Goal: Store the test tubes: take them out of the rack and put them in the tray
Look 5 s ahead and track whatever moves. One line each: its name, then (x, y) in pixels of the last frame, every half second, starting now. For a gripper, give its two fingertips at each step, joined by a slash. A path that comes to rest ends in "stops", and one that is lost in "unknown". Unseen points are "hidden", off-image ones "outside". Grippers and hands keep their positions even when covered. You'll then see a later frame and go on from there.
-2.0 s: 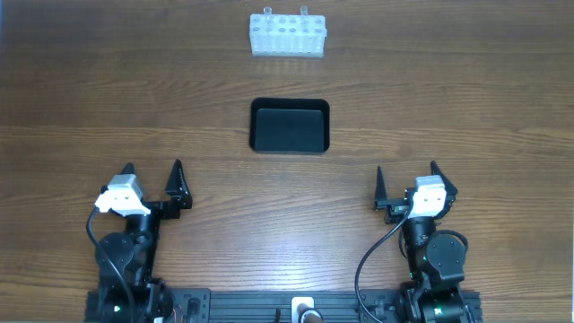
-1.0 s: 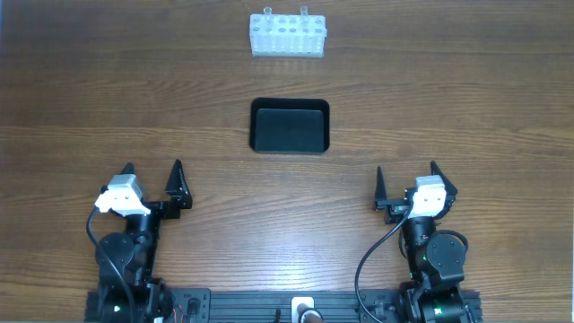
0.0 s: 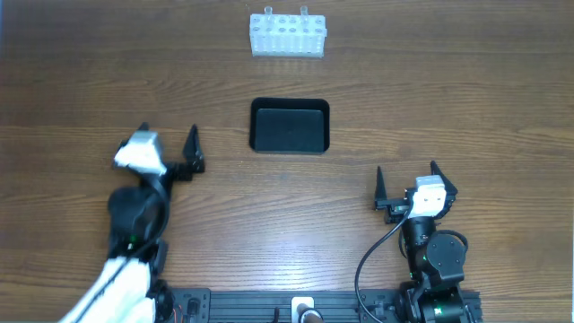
robot's left gripper: (150, 122)/(195, 124) (185, 56)/(229, 60) (232, 21)/(273, 28) (257, 12)/(296, 22) (259, 16)/(297, 25) (257, 19)/(297, 24) (252, 14)/(292, 18) (254, 13)/(290, 17) (256, 14)/(287, 17) (258, 14)/(280, 16) (261, 14)/(279, 15)

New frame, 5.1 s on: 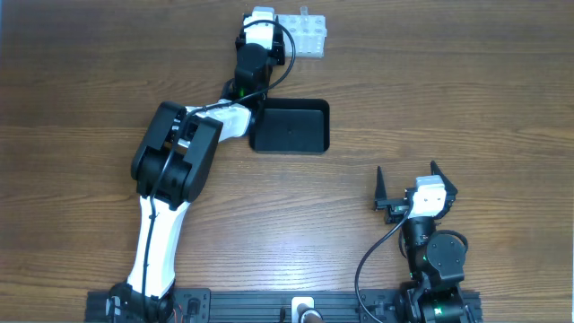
robot's left gripper: (261, 14)/(279, 15) (265, 16)/(279, 18) (264, 14)/(281, 16) (266, 11)/(283, 12) (268, 12)/(280, 13) (270, 12)/(278, 13) (270, 10)/(276, 11) (269, 10)/(274, 11) outside outside (264, 11)/(269, 12)

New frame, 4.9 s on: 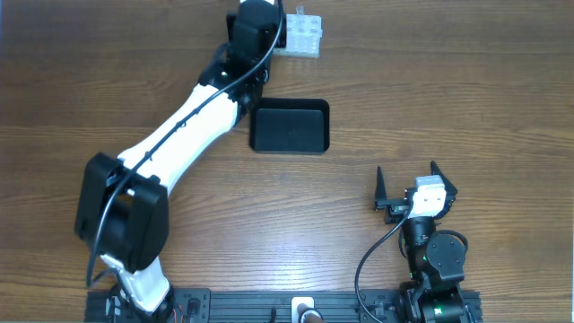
clear test tube: hidden hidden (271, 113) (265, 119) (266, 127) (273, 130) (278, 131) (282, 132) stops
robot's left gripper: outside (270, 72)/(275, 74) (275, 83)/(279, 84) (268, 93)/(273, 93) (267, 102)/(273, 102) (261, 92)/(289, 95) (254, 21)/(290, 17) outside outside outside outside

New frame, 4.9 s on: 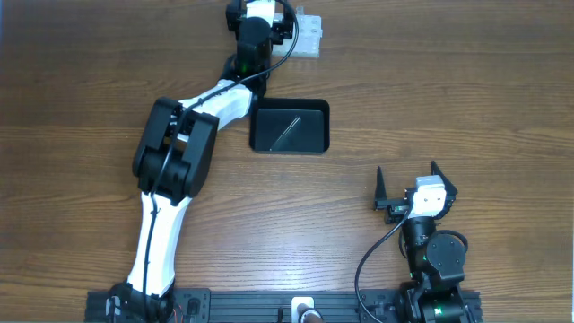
robot's left gripper: outside outside outside/(281, 0) outside (263, 0)/(275, 1) (264, 0)/(274, 1) (266, 1)/(272, 1) (267, 0)/(272, 1) (266, 0)/(271, 0) outside outside

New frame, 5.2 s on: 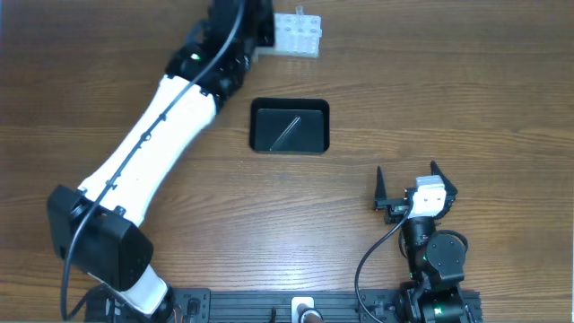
clear test tube: hidden (271, 118) (274, 127) (271, 127) (268, 128) stops
robot's left gripper: (256, 10)/(262, 10) (277, 90)/(282, 91) (279, 99)/(283, 100) (268, 100)/(273, 100) (267, 103)/(279, 105) (241, 34)/(289, 36) outside (115, 101)/(177, 113) (119, 145)/(171, 149) (140, 162)/(185, 163) (141, 162)/(184, 162)

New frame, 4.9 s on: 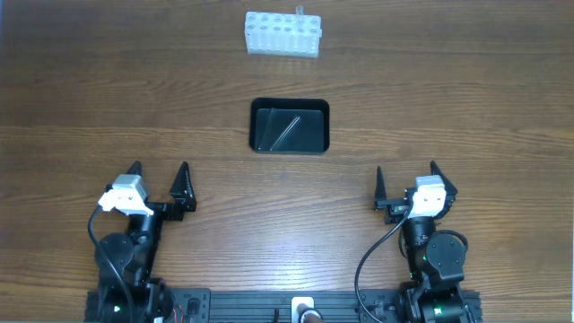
robot's right gripper: (382, 168)/(431, 163) (382, 168)/(431, 163) (382, 168)/(431, 163) (385, 159)/(436, 154) (374, 75)/(426, 70) (307, 20)/(353, 15) (302, 4)/(343, 11) (274, 4)/(317, 9) (282, 7)/(318, 12) (290, 11)/(316, 15) (293, 17)/(314, 19)

